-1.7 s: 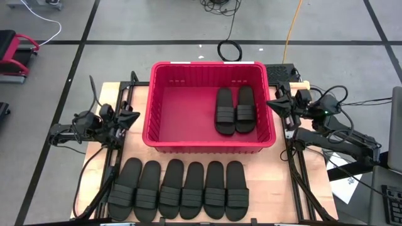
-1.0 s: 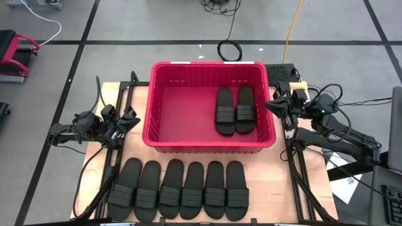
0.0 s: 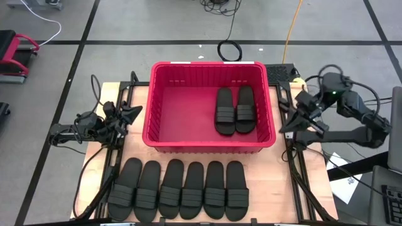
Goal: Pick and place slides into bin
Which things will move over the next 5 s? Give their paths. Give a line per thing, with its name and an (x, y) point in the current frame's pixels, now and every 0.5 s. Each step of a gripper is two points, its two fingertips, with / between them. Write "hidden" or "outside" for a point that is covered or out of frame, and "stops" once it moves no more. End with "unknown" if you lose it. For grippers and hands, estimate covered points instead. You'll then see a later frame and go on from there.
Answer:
black slide sandal: (237, 191) (237, 191) (237, 191) (237, 191) (237, 191) (237, 191) (237, 191) (237, 194) (233, 183) (227, 135) (227, 86)
robot's left gripper: (141, 107)/(141, 108) (142, 108)/(142, 109) (145, 112)/(145, 113) (147, 115)/(147, 116) (147, 116)/(147, 117) (148, 117)/(148, 117) stops
robot's right gripper: (281, 132)/(281, 132) (256, 161)/(256, 161) (258, 189)/(258, 189) (244, 192)/(244, 192) (245, 198)/(244, 190) (239, 199)/(238, 190) (240, 201)/(239, 194) (240, 201)/(240, 200) (244, 206)/(244, 206) (234, 141)/(234, 141) (231, 90)/(231, 90)

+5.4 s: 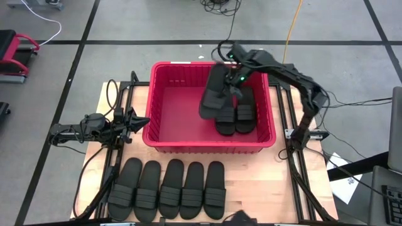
black slide sandal: (215, 91) (202, 107) (202, 111) (203, 116) stops
robot's left gripper: (149, 119)/(149, 120) (149, 119)/(149, 120) (150, 120)/(150, 121) (150, 120)/(150, 121) (150, 120)/(150, 121) (150, 120)/(150, 121) (150, 120)/(150, 121) (150, 122)/(150, 123) (146, 122)/(145, 123) (172, 119)/(172, 120) (201, 154)/(201, 156)
robot's right gripper: (218, 96)/(218, 96) (207, 110)/(207, 110) (205, 114)/(205, 114) (205, 118)/(205, 117) (206, 117)/(206, 117) (206, 117)/(206, 115) (205, 108)/(205, 101) (219, 97)/(219, 97) (239, 127)/(239, 127) (266, 134)/(266, 134) (277, 135)/(277, 135)

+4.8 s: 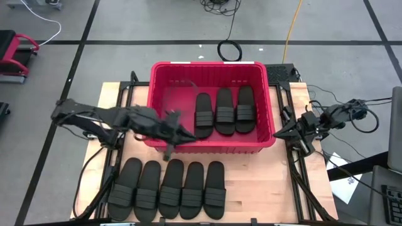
black slide sandal: (215, 190) (215, 190) (215, 190) (215, 190) (215, 190) (215, 190) (217, 195) (210, 180) (185, 126) (179, 103) (185, 101)
robot's left gripper: (197, 139)/(197, 141) (197, 178)/(195, 181) (207, 180)/(201, 191) (211, 185)/(205, 195) (220, 183)/(217, 195) (216, 194)/(212, 204) (214, 203)/(214, 203) (211, 193)/(211, 194) (176, 141)/(176, 141) (178, 106)/(178, 106) (184, 110)/(184, 110)
robot's right gripper: (274, 136)/(274, 136) (280, 133)/(280, 133) (281, 133)/(281, 133) (279, 129)/(279, 129) (282, 136)/(282, 136) (284, 138)/(284, 138) (283, 137)/(283, 137) (283, 136)/(283, 136) (280, 124)/(280, 124) (280, 117)/(280, 117) (278, 111)/(278, 111)

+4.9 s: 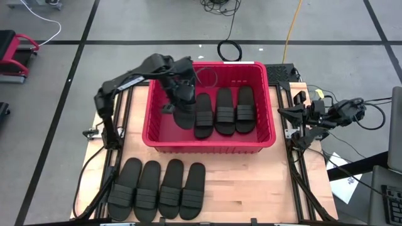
black slide sandal: (184, 101) (187, 99) (182, 105) (179, 112) (181, 117) stops
robot's left gripper: (183, 110)/(183, 110) (186, 107)/(185, 107) (181, 112)/(181, 112) (176, 122)/(176, 122) (180, 124)/(180, 124) (183, 120)/(183, 120) (184, 119)/(184, 119) (182, 117)/(182, 121) (183, 114)/(181, 122) (184, 115)/(182, 123) (182, 121)/(182, 121)
robot's right gripper: (279, 111)/(279, 111) (276, 112)/(276, 112) (275, 110)/(275, 110) (278, 105)/(278, 105) (280, 101)/(280, 101) (279, 102)/(279, 102) (279, 102)/(279, 102) (279, 102)/(279, 102) (279, 104)/(279, 104) (274, 109)/(274, 109) (277, 106)/(277, 106)

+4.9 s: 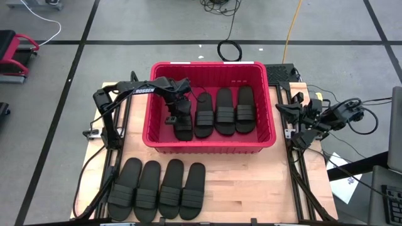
robot's left gripper: (182, 121)/(182, 121) (185, 115)/(185, 116) (185, 115)/(184, 117) (185, 113)/(184, 121) (186, 96)/(185, 107) (177, 97)/(176, 103) (164, 137)/(164, 137) (135, 168)/(134, 169) (121, 184)/(118, 190) (126, 186)/(124, 196) (122, 195)/(119, 202)
robot's right gripper: (277, 106)/(277, 106) (278, 105)/(278, 105) (278, 105)/(278, 105) (278, 105)/(278, 105) (277, 106)/(277, 106) (278, 112)/(278, 112) (278, 113)/(278, 113) (279, 112)/(279, 112) (280, 116)/(280, 116) stops

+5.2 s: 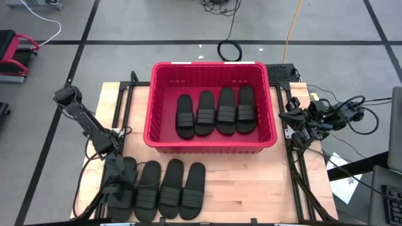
black slide sandal: (122, 190) (123, 192) (135, 166) (154, 133) (171, 110) (181, 102) (180, 111) (183, 113) stops
robot's left gripper: (121, 200)/(119, 202) (116, 204)/(116, 204) (127, 189)/(127, 189) (166, 123)/(166, 123) (180, 101)/(180, 101) (177, 112)/(177, 112) (178, 118)/(178, 118) (181, 120)/(181, 120) (183, 123)/(183, 123) (184, 117)/(183, 119) (185, 115)/(183, 121)

